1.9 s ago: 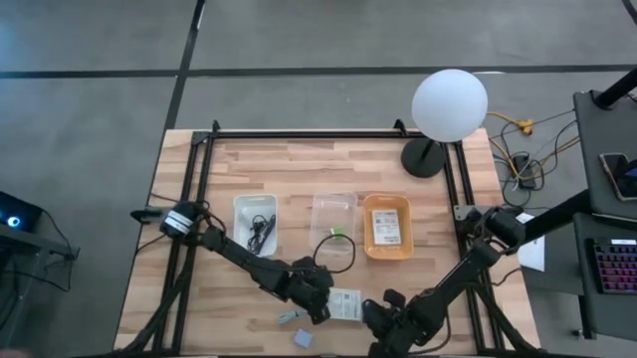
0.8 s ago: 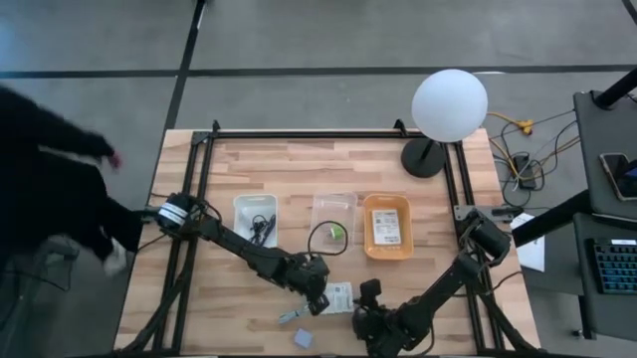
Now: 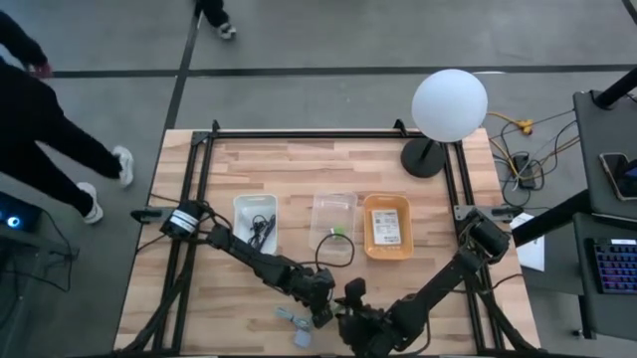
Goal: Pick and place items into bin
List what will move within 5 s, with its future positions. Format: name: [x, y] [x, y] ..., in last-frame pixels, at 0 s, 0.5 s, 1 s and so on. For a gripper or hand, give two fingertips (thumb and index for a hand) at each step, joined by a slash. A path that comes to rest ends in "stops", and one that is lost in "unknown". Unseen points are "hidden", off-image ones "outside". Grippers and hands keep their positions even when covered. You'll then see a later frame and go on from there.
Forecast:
white product box: [336, 315] [335, 319] [373, 271] [386, 237] [386, 231] [389, 232] stops
robot's left gripper: [330, 304]/[330, 305] [337, 290]/[337, 290] [313, 260]/[313, 260] [300, 260]/[300, 260] [299, 265]/[299, 265] [295, 264]/[295, 264] [269, 300]/[269, 301] [244, 318]/[244, 321] [240, 305]/[241, 309] [244, 300]/[245, 304] [247, 291]/[248, 295]
robot's right gripper: [335, 313]/[334, 301] [346, 326]/[345, 322] [385, 281]/[386, 280] [390, 232]/[391, 232] [384, 230]/[387, 231] [395, 237]/[408, 233] [347, 287]/[352, 275] [296, 319]/[300, 304] [290, 325]/[294, 309] [296, 317]/[295, 304] [282, 287]/[282, 286]

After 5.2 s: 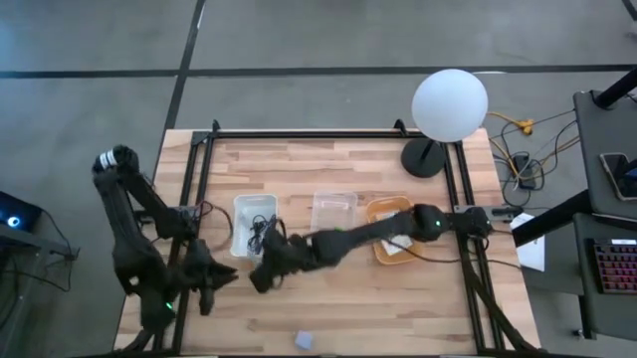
robot's left gripper: [239, 275]/[240, 279] [225, 243]/[225, 247] [225, 244]/[224, 249] [227, 248]/[227, 253] [235, 271]/[235, 276] [236, 275]/[236, 279] stops
robot's right gripper: [262, 267]/[263, 266] [249, 224]/[255, 222] [264, 245]/[271, 233] [314, 303]/[314, 287] [306, 354]/[305, 336] [302, 348]/[306, 326] [307, 324]/[311, 306] [307, 329]/[303, 309] [299, 332]/[286, 313] [302, 330]/[288, 312] [299, 323]/[294, 311]

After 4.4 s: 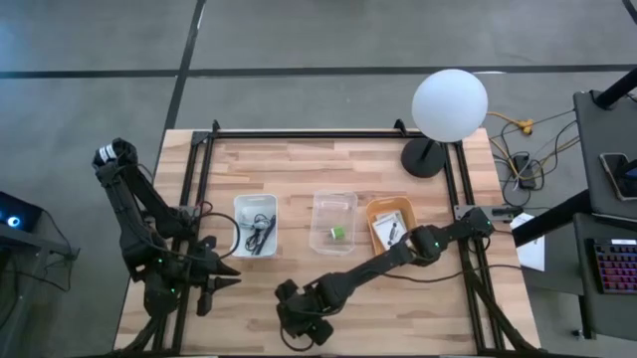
robot's left gripper: [240, 276]/[240, 280] [241, 276]/[241, 280] [241, 275]/[241, 280] [243, 273]/[243, 277] [243, 272]/[243, 277] [271, 275]/[271, 280] [283, 199]/[283, 203] [268, 163]/[268, 166] [249, 170]/[250, 172] [249, 185]/[250, 187] [252, 194]/[252, 197]
robot's right gripper: [300, 330]/[286, 312] [301, 326]/[294, 314] [302, 285]/[311, 276] [331, 236]/[343, 231] [320, 233]/[336, 224] [312, 290]/[323, 276] [334, 219]/[341, 207] [385, 183]/[391, 173] [407, 190]/[411, 181] [409, 202]/[407, 192] [401, 209]/[401, 199]

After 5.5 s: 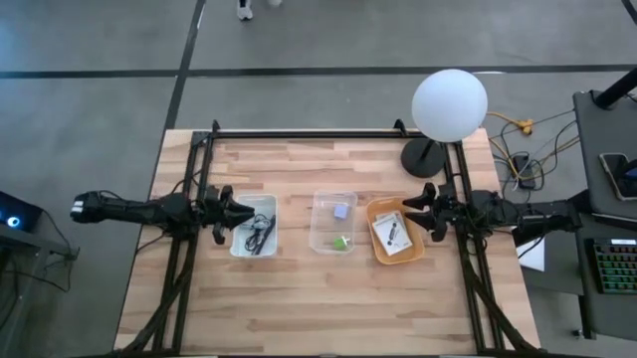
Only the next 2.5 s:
hand on the right: outside outside outside [144, 54]/[152, 57] [37, 117]/[46, 125] [8, 135]/[14, 142]
robot's left gripper: [257, 212]/[257, 215] [258, 214]/[258, 217] [253, 200]/[253, 203] [254, 202]/[254, 205] stops

